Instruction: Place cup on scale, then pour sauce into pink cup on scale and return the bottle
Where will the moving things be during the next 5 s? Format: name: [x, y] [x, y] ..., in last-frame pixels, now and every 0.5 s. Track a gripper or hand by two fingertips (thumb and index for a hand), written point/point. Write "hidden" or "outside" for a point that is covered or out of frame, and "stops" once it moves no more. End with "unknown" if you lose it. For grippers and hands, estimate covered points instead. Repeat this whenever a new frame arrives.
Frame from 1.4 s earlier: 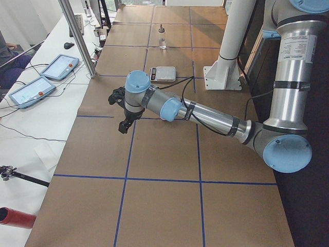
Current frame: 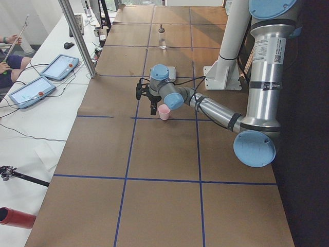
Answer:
pink cup: [164, 112] [164, 112] [164, 112] [163, 109] [162, 107] [161, 103] [162, 86] [164, 69] stops
hand on the left: [6, 63]/[10, 67] [17, 61]/[20, 64] [28, 59]/[30, 61] [29, 58]/[32, 60] [31, 57]/[33, 59] [32, 56]/[34, 58] [32, 54]/[35, 56] [33, 51]/[35, 53] [33, 49]/[36, 52] [34, 47]/[36, 51] [34, 46]/[36, 50]
hand on the right: [19, 36]/[22, 40] [42, 27]/[45, 29] [65, 18]/[68, 19] stops
robot's left gripper: [152, 114]/[153, 102] [160, 118]/[160, 106] [164, 120]/[164, 109] [166, 120]/[166, 111] [165, 115]/[165, 115] [161, 107]/[161, 107] [159, 79]/[159, 79] [167, 68]/[167, 68] [165, 68]/[165, 68] [165, 69]/[165, 69] [167, 70]/[165, 66]

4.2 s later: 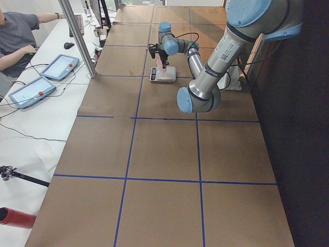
hand on the left: [33, 48]/[36, 51] [34, 47]/[36, 50] [34, 46]/[36, 50] [34, 48]/[37, 51] [32, 50]/[35, 53] [29, 51]/[32, 54] [27, 52]/[30, 55] [24, 56]/[27, 59] [22, 65]/[25, 67] [22, 68]/[25, 70] [24, 60]/[27, 62]
hand on the right: [65, 15]/[68, 16] [64, 15]/[67, 17] [63, 16]/[66, 17] [46, 39]/[49, 38] [45, 40]/[48, 39] [43, 39]/[47, 39] [41, 38]/[45, 38] [39, 37]/[43, 38] [36, 36]/[40, 38] [35, 36]/[38, 39] [35, 38]/[38, 41]
robot's left gripper: [164, 68]/[164, 68] [166, 70]/[166, 69] [168, 68]/[165, 61] [166, 60]/[163, 50] [158, 56]/[155, 45] [147, 60]/[147, 49] [139, 76]/[141, 66] [135, 95]/[141, 85] [133, 115]/[141, 105] [132, 119]/[141, 108] [133, 119]/[141, 109]
robot's right gripper: [162, 1]/outside [161, 1]/outside [161, 0]/outside outside [165, 5]/[166, 2] [170, 20]/[172, 16] [171, 30]/[172, 25] [167, 34]/[169, 29] [164, 38]/[166, 32] [164, 40]/[165, 34] [162, 42]/[164, 36]

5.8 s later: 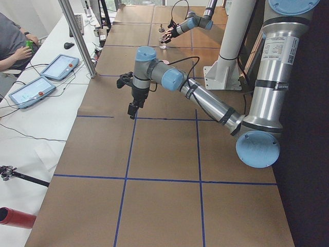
clear glass sauce bottle: [162, 38] [161, 36] [159, 35] [158, 34] [159, 37] [159, 40] [159, 43] [158, 41] [156, 39] stops
hand on the left: [28, 47]/[32, 50] [27, 49]/[31, 52] [26, 52]/[30, 54] [26, 53]/[29, 55] [26, 46]/[30, 49] [26, 49]/[30, 51] [26, 51]/[29, 53] [25, 51]/[29, 53] [25, 50]/[28, 53] [24, 50]/[28, 53] [21, 53]/[25, 56]
robot's left gripper: [132, 118]/[141, 108] [133, 119]/[141, 108] [133, 120]/[141, 109] [132, 130]/[142, 120] [131, 154]/[143, 143] [130, 164]/[142, 152] [131, 169]/[142, 157] [129, 172]/[141, 160] [129, 172]/[140, 160] [128, 171]/[140, 159] [127, 169]/[139, 157]
robot's right gripper: [162, 43]/[163, 37] [160, 40]/[161, 35] [160, 39]/[159, 33] [158, 40]/[156, 32] [159, 43]/[157, 35] [160, 46]/[158, 38] [158, 44]/[156, 37] [156, 40]/[154, 35] [155, 38]/[153, 33] [154, 37]/[153, 33] [156, 43]/[154, 37]

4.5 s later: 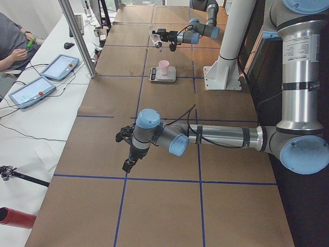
clear glass sauce bottle: [155, 38] [157, 39] [158, 40] [160, 40] [158, 36] [156, 33] [156, 31] [158, 34] [160, 36] [161, 37] [162, 38]
hand on the left: [24, 50]/[28, 52] [21, 53]/[25, 56] [18, 57]/[22, 59] [16, 59]/[20, 62] [17, 56]/[21, 59] [19, 53]/[23, 56] [21, 51]/[24, 54] [23, 51]/[26, 54] [24, 49]/[28, 52] [25, 47]/[28, 50] [26, 49]/[29, 52]
robot's left gripper: [128, 171]/[140, 159] [127, 169]/[139, 157] [127, 169]/[139, 157] [126, 167]/[138, 155] [125, 161]/[137, 150] [124, 156]/[136, 146] stops
robot's right gripper: [154, 37]/[153, 33] [156, 43]/[154, 36] [158, 47]/[156, 39] [160, 46]/[158, 38] [157, 39]/[156, 33] [154, 35]/[154, 30] [156, 35]/[156, 31] [159, 39]/[159, 34] [161, 42]/[161, 37] stops

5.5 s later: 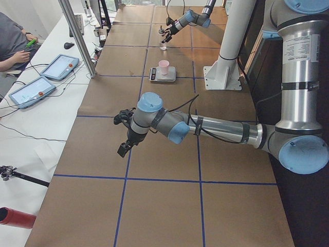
hand on the left: [26, 52]/[30, 55] [22, 55]/[26, 58] [20, 56]/[24, 59] [22, 51]/[26, 54] [25, 47]/[29, 50] [25, 49]/[29, 51] [26, 50]/[30, 53] [27, 49]/[31, 52] [29, 50]/[33, 53] [28, 51]/[32, 55] [28, 52]/[32, 56]
hand on the right: [34, 40]/[38, 43] [34, 41]/[38, 44] [34, 42]/[37, 44] [33, 41]/[37, 43] [32, 40]/[36, 43] [34, 39]/[37, 42] [35, 38]/[38, 41] [34, 41]/[38, 43] [32, 38]/[35, 41] [23, 33]/[22, 38] [15, 28]/[11, 35]
robot's left gripper: [122, 156]/[135, 145] [122, 156]/[135, 145] [122, 155]/[135, 145] [122, 155]/[135, 145] [122, 154]/[135, 144] [130, 159]/[142, 147] [134, 174]/[145, 160] [137, 183]/[147, 166] [140, 183]/[148, 165] [142, 181]/[149, 163] [141, 178]/[145, 160]
robot's right gripper: [162, 43]/[162, 37] [166, 43]/[165, 38] [172, 41]/[171, 35] [175, 30]/[174, 23] [173, 15]/[170, 10] [170, 7]/[167, 3] [168, 6]/[166, 2] stops

